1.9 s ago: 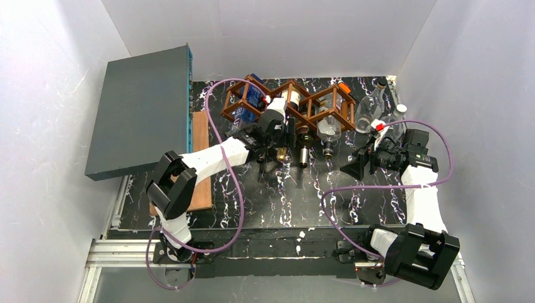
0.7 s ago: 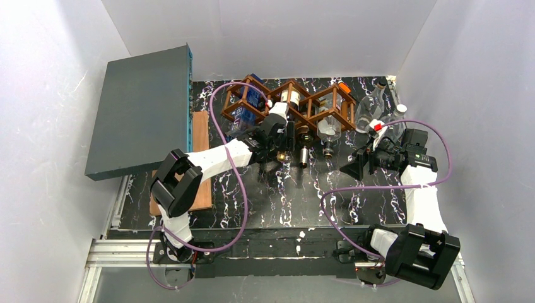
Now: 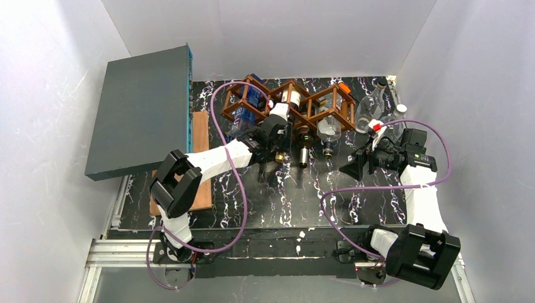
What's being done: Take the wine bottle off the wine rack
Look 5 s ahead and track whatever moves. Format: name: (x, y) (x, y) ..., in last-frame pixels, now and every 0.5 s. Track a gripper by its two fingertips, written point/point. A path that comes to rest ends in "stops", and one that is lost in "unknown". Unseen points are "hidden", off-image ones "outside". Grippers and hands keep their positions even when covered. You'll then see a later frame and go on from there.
gold-capped wine bottle: (288, 119) (286, 124) (283, 132) (278, 144) (274, 150) (273, 152) (272, 154) (272, 157) (271, 159) (265, 169) (262, 173)
robot's left gripper: (283, 139)/(291, 141) (278, 148)/(286, 151) (274, 157)/(281, 160) (268, 165)/(276, 169) (264, 170)/(271, 174) (261, 172)/(269, 176) (259, 174)/(266, 178) (257, 175)/(264, 180) (257, 176)/(264, 180) (254, 179)/(261, 183) (247, 184)/(255, 188)

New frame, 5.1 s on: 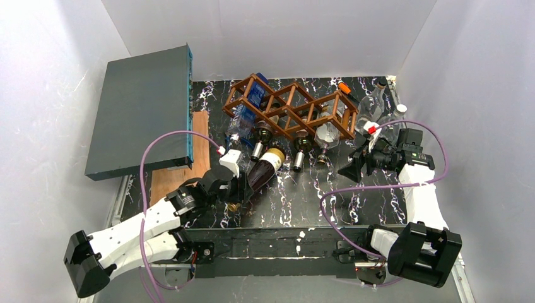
gold-capped wine bottle: (262, 173) (262, 176) (263, 178) (265, 179) (267, 178) (268, 178) (270, 178) (270, 180) (272, 184) (274, 187) (280, 186)
robot's left gripper: (246, 188)/(253, 190) (246, 192)/(254, 193) (251, 197)/(258, 198) (255, 197)/(262, 196) (256, 197)/(263, 196) (258, 197)/(264, 196) (258, 195)/(264, 193) (250, 197)/(265, 194) (239, 188)/(259, 187) (230, 164)/(249, 176) (229, 160)/(246, 177)
robot's right gripper: (338, 171)/(349, 156) (337, 177)/(345, 158) (320, 185)/(319, 161) (302, 189)/(291, 165) (281, 189)/(267, 166) (269, 199)/(254, 177) (262, 194)/(253, 177) (260, 198)/(252, 180) (261, 203)/(252, 185) (265, 199)/(258, 181) (266, 198)/(261, 181)

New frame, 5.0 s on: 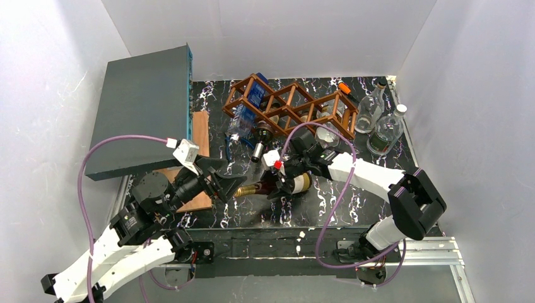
robot's left gripper: (228, 159)/(246, 175) (228, 158)/(246, 175) (234, 154)/(251, 172) (241, 153)/(260, 167) (256, 150)/(272, 159) (267, 152)/(272, 155) (276, 153)/(280, 158) (284, 154)/(288, 160) (275, 154)/(288, 172) (261, 165)/(276, 184) (256, 181)/(271, 196)
robot's right gripper: (266, 198)/(260, 180) (267, 194)/(262, 177) (266, 188)/(263, 172) (266, 183)/(263, 169) (265, 180)/(263, 166) (266, 180)/(264, 165) (271, 179)/(266, 157) (299, 177)/(293, 151) (307, 183)/(300, 157) (302, 181)/(294, 155) (294, 182)/(284, 157)

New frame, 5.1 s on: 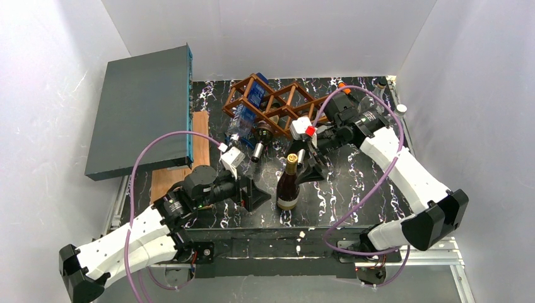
gold-capped wine bottle: (288, 187) (298, 184) (308, 180) (319, 177) (331, 175) (341, 171) (357, 162) (362, 145) (364, 133) (365, 125) (365, 124)
robot's left gripper: (256, 181)/(271, 197) (255, 183)/(271, 197) (255, 182)/(270, 196) (253, 182)/(269, 195) (251, 183)/(266, 196) (247, 184)/(262, 198) stops
robot's right gripper: (294, 183)/(285, 157) (291, 182)/(282, 160) (286, 175)/(282, 166) (291, 174)/(288, 165) (320, 162)/(320, 153) (336, 156)/(338, 148) (350, 150)/(353, 143) (363, 133)/(369, 127) (367, 117)/(375, 113) (369, 105)/(377, 102) (371, 99)/(379, 96)

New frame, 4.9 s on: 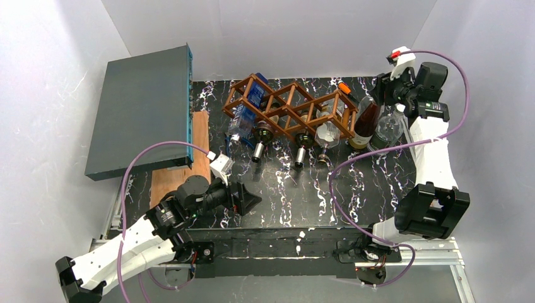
robot's left gripper: (245, 186)/(261, 199) (245, 186)/(261, 199) (247, 179)/(264, 192) (244, 156)/(266, 168) (237, 135)/(260, 145) (238, 122)/(257, 140) (240, 116)/(255, 136) (239, 115)/(253, 132) (238, 113)/(252, 127) stops
robot's right gripper: (371, 92)/(384, 87) (369, 88)/(394, 79) (366, 96)/(391, 83) (343, 142)/(357, 125) (335, 165)/(345, 147) (334, 171)/(341, 152) stops

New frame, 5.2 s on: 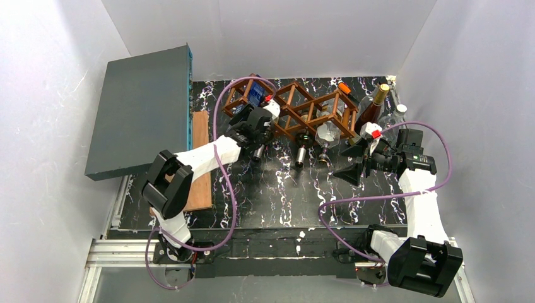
blue square glass bottle: (247, 110) (241, 120) (235, 132) (233, 137) (232, 144) (231, 156) (231, 165) (232, 173) (236, 183) (243, 191) (250, 193)
robot's left gripper: (237, 116)/(247, 125) (230, 124)/(241, 133) (228, 130)/(240, 139) (225, 135)/(238, 145) (223, 146)/(236, 155) (219, 158)/(233, 167) (217, 169)/(230, 178) (217, 177)/(231, 185) (220, 188)/(234, 196) (233, 191)/(246, 198) (249, 188)/(263, 193)
robot's right gripper: (333, 173)/(341, 154) (333, 173)/(341, 154) (333, 173)/(341, 154) (333, 173)/(341, 154) (333, 173)/(341, 154) (333, 173)/(341, 154) (333, 174)/(341, 155) (333, 174)/(341, 155) (333, 174)/(341, 155) (331, 182)/(336, 160) (316, 187)/(315, 162)

